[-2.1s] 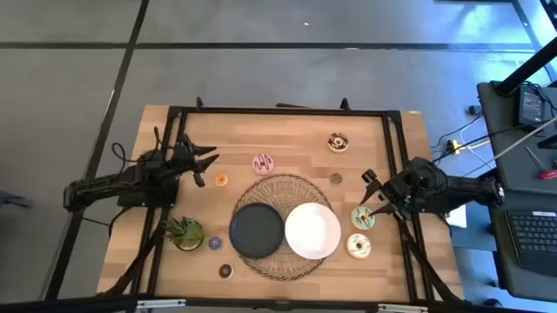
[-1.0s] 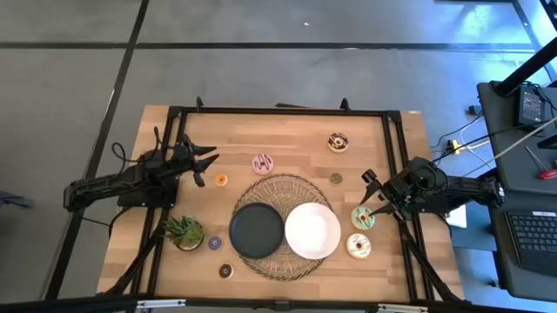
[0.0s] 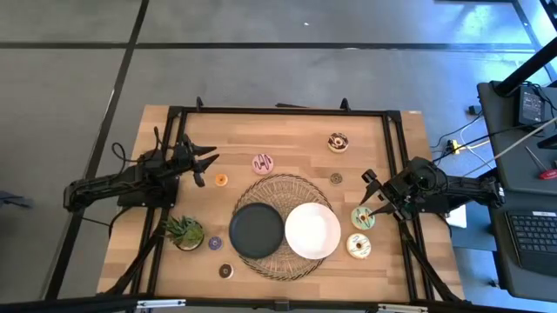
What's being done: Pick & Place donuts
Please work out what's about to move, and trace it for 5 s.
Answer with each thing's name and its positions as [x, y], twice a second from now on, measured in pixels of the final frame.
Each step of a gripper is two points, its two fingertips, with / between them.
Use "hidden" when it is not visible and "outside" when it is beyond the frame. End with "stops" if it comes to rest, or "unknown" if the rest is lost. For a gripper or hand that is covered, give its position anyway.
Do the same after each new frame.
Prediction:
robot's right gripper: [368, 215]/[360, 205] [368, 215]/[360, 205] [368, 215]/[360, 205] [368, 215]/[360, 205] [368, 215]/[360, 205] [368, 215]/[360, 205] [369, 214]/[361, 203] [369, 204]/[362, 193] [351, 186]/[349, 172] [359, 173]/[356, 156] [350, 176]/[356, 164]

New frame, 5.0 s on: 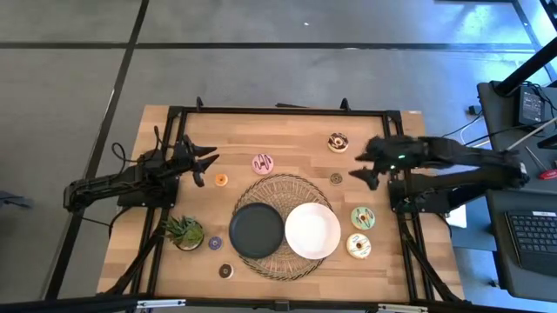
green frosted donut: [363, 217] [363, 217] [363, 217] [363, 217] [363, 217] hidden [317, 216] [312, 215] stops
robot's right gripper: [350, 176]/[356, 164] [361, 208]/[373, 196] [361, 220]/[374, 209] [364, 219]/[374, 211] [369, 215]/[371, 212] [335, 212]/[336, 210] [316, 214]/[316, 212] stops

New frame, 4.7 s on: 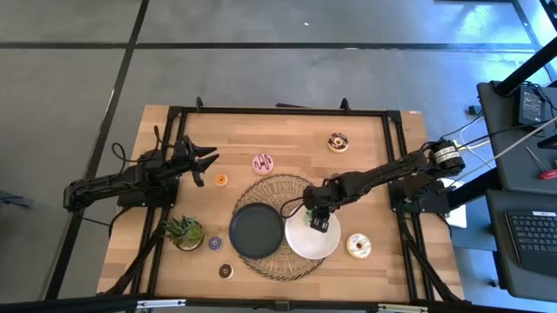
white frosted donut: [359, 246] [359, 246] [359, 246] [359, 246] [359, 246] [359, 246] [360, 246] [348, 242] [326, 239] [324, 240] [320, 242]
robot's right gripper: [315, 215]/[317, 209] [315, 215]/[317, 209] [315, 215]/[317, 209] [313, 216]/[317, 206] [339, 225]/[344, 214] [361, 245]/[368, 235] [365, 244]/[370, 237] [349, 233]/[350, 232] [326, 236]/[326, 234] [325, 237]/[326, 234] [323, 239]/[325, 231]

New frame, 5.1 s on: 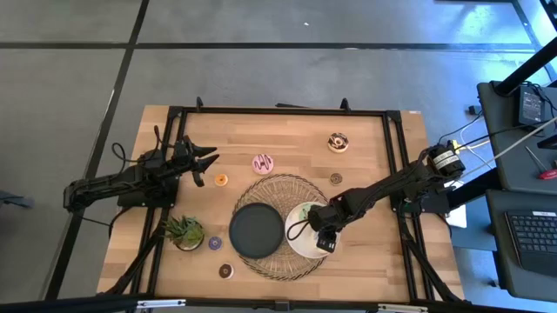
robot's right gripper: [322, 239]/[325, 231] [316, 242]/[318, 232] [315, 240]/[317, 231] [327, 198]/[332, 189] [337, 180]/[344, 173] [338, 178]/[345, 173] [339, 178]/[342, 175] [340, 176]/[341, 176] [338, 178]/[342, 174] [339, 178]/[342, 175] [329, 171]/[329, 171]

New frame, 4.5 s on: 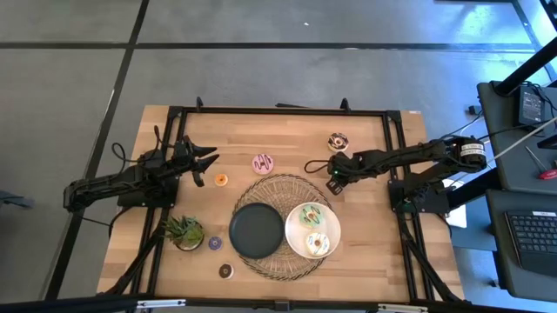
small brown sprinkled donut: hidden hidden hidden [285, 176] [281, 185] [277, 193] [276, 195] [275, 195] [274, 195] [273, 196] [261, 216]
robot's left gripper: [217, 149]/[219, 155] [218, 150]/[219, 155] [214, 143]/[214, 146] [224, 159]/[223, 165] [261, 181]/[261, 189] [273, 185]/[275, 192] [274, 191]/[277, 197] [275, 192]/[277, 197] [276, 195]/[276, 195] [274, 195]/[274, 195] [261, 219]/[261, 220]
robot's right gripper: [339, 178]/[342, 175] [329, 171]/[329, 171] [296, 171]/[296, 171] [286, 172]/[286, 171] [280, 186]/[281, 185] [281, 193]/[282, 192] [278, 193]/[278, 192] [277, 192]/[277, 191] [277, 196]/[277, 195] [280, 199]/[281, 191] [295, 191]/[296, 182]

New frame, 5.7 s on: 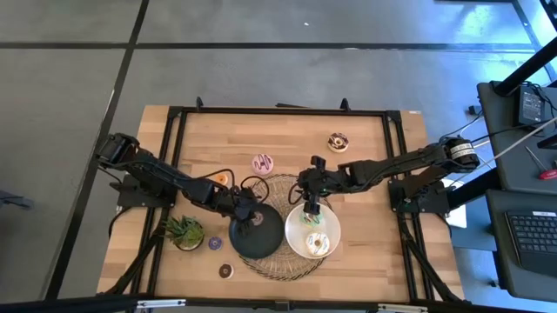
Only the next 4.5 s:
robot's left gripper: [255, 215]/[256, 217] [255, 215]/[256, 217] [255, 217]/[255, 218] [254, 218]/[255, 220] [253, 218]/[255, 221] [253, 217]/[255, 222] [252, 211]/[254, 216] [224, 183]/[229, 186] [214, 175]/[220, 177] [214, 176]/[219, 178]

